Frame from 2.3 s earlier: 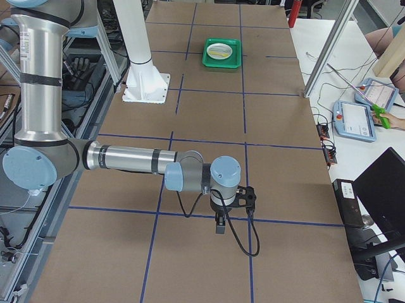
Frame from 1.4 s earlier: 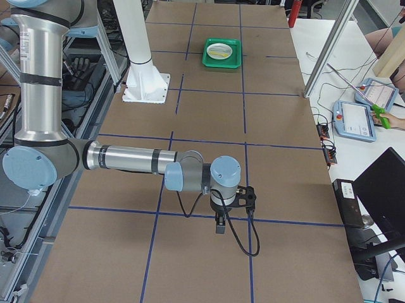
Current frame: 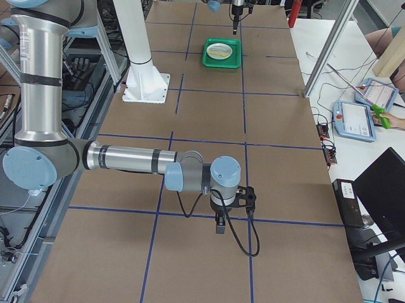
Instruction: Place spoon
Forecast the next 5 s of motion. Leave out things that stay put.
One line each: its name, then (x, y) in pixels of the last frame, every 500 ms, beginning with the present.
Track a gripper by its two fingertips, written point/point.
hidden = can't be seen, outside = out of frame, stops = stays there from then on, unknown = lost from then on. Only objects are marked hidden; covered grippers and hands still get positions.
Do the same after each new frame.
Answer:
robot's left gripper: (234, 31)/(233, 36) (226, 45)/(224, 51) (222, 50)/(220, 55) (220, 52)/(218, 57) (220, 53)/(218, 58) (219, 54)/(217, 58) (218, 56)/(217, 57) (217, 54)/(217, 55) (218, 57)/(218, 58) (219, 63)/(219, 64) (219, 64)/(219, 65)

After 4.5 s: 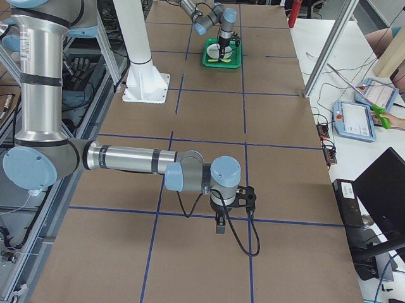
robot's left gripper: (219, 63)/(219, 64) (219, 64)/(219, 65) (219, 63)/(219, 66) (221, 60)/(222, 64) (232, 47)/(235, 52) (243, 23)/(245, 26) (241, 8)/(241, 12) outside outside outside outside

